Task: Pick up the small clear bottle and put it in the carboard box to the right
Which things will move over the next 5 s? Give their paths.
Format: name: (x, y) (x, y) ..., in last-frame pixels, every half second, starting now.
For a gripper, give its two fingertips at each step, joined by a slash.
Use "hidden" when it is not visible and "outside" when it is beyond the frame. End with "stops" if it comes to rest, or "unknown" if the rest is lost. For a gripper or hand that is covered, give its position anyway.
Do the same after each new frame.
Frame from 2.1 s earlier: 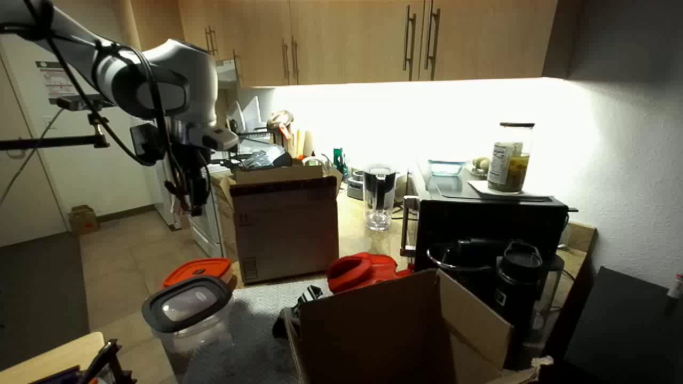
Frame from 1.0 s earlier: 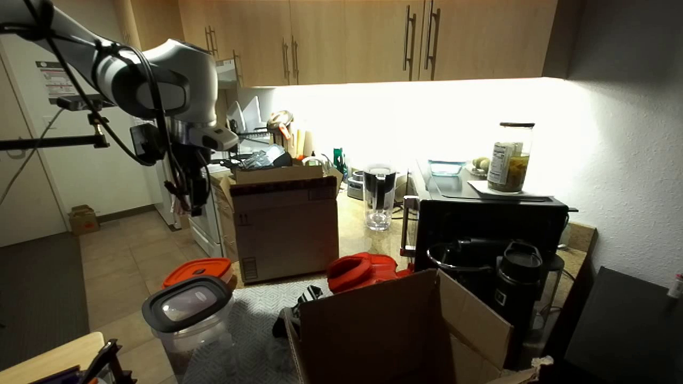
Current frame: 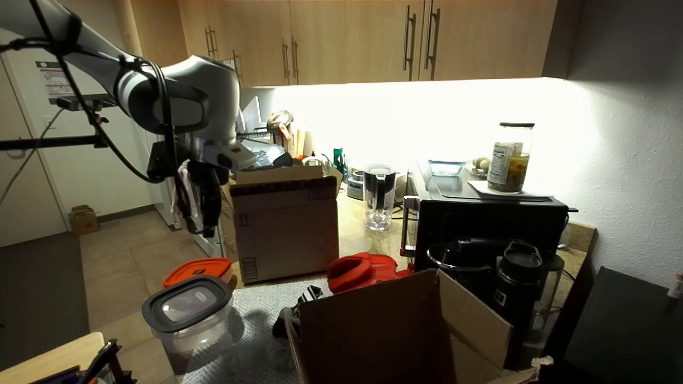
small clear bottle: (228, 357) (228, 357) (228, 357) (228, 357) (228, 357) (228, 357) (228, 357) (228, 357) (229, 357) (237, 342) (250, 315)
gripper: (208, 237)/(206, 216) (223, 261)/(222, 241) (220, 291)/(218, 272) (243, 303)/(237, 285) (256, 310)/(248, 292) (242, 327)/(234, 308) (226, 354)/(220, 331) (227, 358)/(222, 334) (230, 357)/(226, 340) (229, 354)/(227, 345) (236, 342)/(234, 333)

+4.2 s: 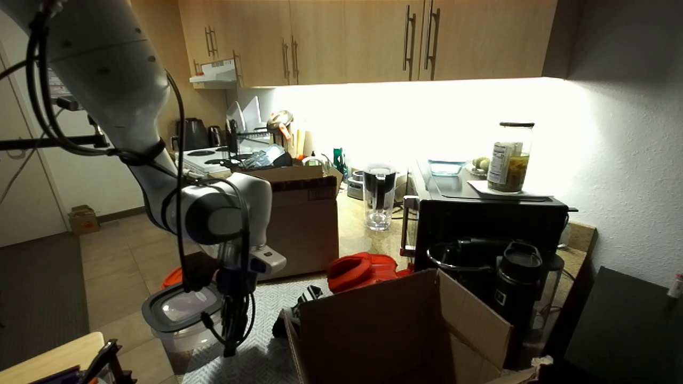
small clear bottle: (229, 357) (242, 331) (255, 305) (269, 279) (300, 256) (329, 247) (356, 242) (378, 243) (400, 244) (415, 255) hidden
gripper: (229, 356)/(226, 344) (229, 354)/(227, 345) (247, 323)/(245, 314) (267, 271)/(265, 264) (296, 249)/(294, 242) (327, 241)/(324, 233) (352, 232)/(350, 223) (369, 231)/(369, 222) (393, 233)/(394, 223) (409, 245)/(410, 234) (406, 254)/(410, 231)

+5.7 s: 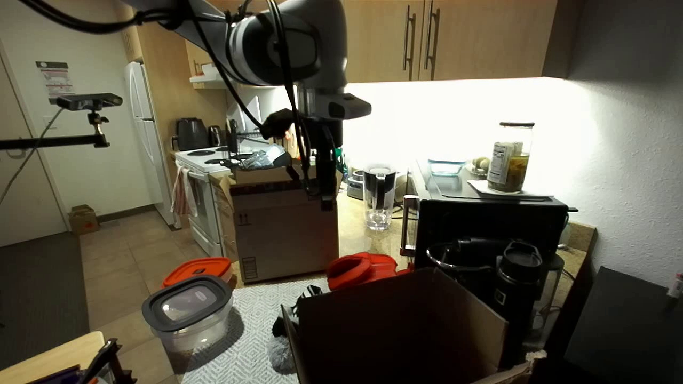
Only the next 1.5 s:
gripper: (326, 210)/(324, 193) (284, 219)/(278, 203) (282, 226)/(269, 212) (284, 224)/(269, 212)

